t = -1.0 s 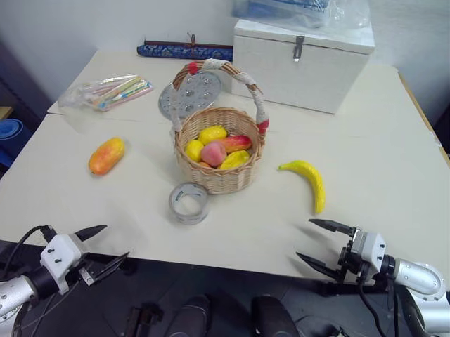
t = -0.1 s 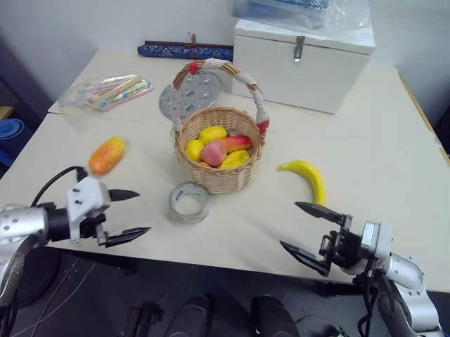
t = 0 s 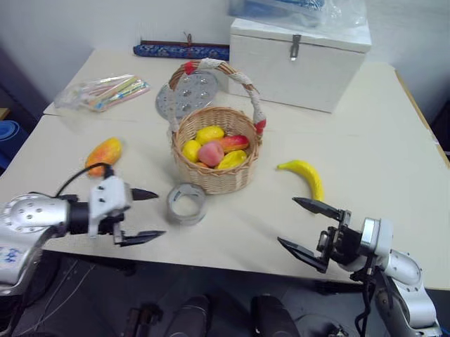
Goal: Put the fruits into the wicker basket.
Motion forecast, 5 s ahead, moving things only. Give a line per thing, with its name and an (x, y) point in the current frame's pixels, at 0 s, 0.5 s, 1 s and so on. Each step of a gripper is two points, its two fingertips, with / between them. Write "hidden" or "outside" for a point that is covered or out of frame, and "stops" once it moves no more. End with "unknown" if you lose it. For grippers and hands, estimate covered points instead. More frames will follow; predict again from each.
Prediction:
roll of clear tape: (186, 204) (179, 206) (89, 186) (23, 200) (21, 199) (23, 197) hidden (19, 202) (18, 204) (16, 205) hidden
orange-yellow mango: (103, 157) (100, 157) (99, 157) (100, 156) (101, 156) (95, 159) (93, 156) (107, 138) (195, 139) (204, 147) (206, 149)
yellow banana: (309, 178) (306, 177) (305, 177) (306, 177) (307, 177) (303, 176) (298, 175) (299, 176) (302, 176) stops
wicker basket: (215, 140) (212, 140) (210, 140) (212, 140) (213, 140) (208, 141) (202, 141) (203, 141) (217, 133) stops
left gripper: (160, 196)/(167, 232) (175, 209)/(180, 228) (104, 191)/(112, 196) (43, 191)/(47, 193) (13, 148)/(35, 156) (75, 139)/(95, 148) (104, 140)/(114, 148) (113, 117)/(122, 131) (200, 121)/(207, 140) (199, 114)/(210, 148) (145, 164)/(153, 200)
right gripper: (292, 198)/(277, 237) (284, 189)/(269, 228) (266, 180)/(254, 223) (259, 173)/(246, 215) (262, 174)/(248, 214) (264, 168)/(248, 208) (270, 163)/(251, 203) (280, 161)/(259, 200) (312, 168)/(288, 199) (319, 164)/(293, 194) (360, 181)/(334, 200)

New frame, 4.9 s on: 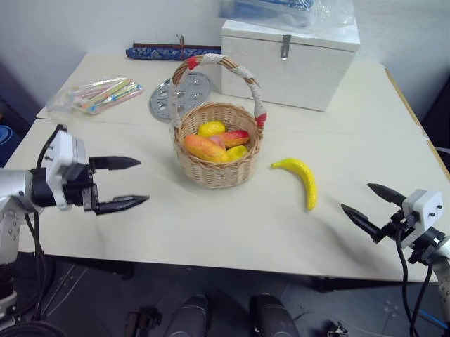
roll of clear tape: hidden (18, 204) (16, 205) (6, 211) (9, 209) (2, 213) (1, 213) (0, 214) (13, 208) (9, 212) (7, 213)
orange-yellow mango: (206, 149) (204, 149) (203, 149) (195, 149) (197, 149) (192, 150) (192, 152) (191, 155) (247, 129) (287, 127) (302, 127)
yellow banana: (304, 176) (303, 176) (306, 177) (271, 144) (209, 110) (223, 132) (225, 136) (226, 139) (287, 126) (327, 131) (342, 133)
wicker basket: (218, 135) (216, 135) (215, 135) (207, 135) (207, 135) (203, 135) (205, 137) (207, 140) (275, 121) (315, 125) (329, 128)
left gripper: (141, 162)/(150, 197) (157, 173)/(166, 210) (161, 177)/(170, 214) (156, 171)/(168, 204) (149, 160)/(167, 188) (147, 154)/(166, 184) (146, 155)/(165, 185) (146, 156)/(164, 186) (166, 163)/(181, 193) (176, 165)/(188, 197) (172, 173)/(184, 206)
right gripper: (367, 184)/(341, 204) (331, 170)/(308, 184) (319, 178)/(307, 186) (285, 152)/(276, 162) (226, 124)/(217, 130) (224, 130)/(205, 145) (229, 127)/(216, 139) (234, 125)/(228, 132) (309, 112)/(303, 117) (366, 133)/(341, 147) (390, 153)/(359, 173)

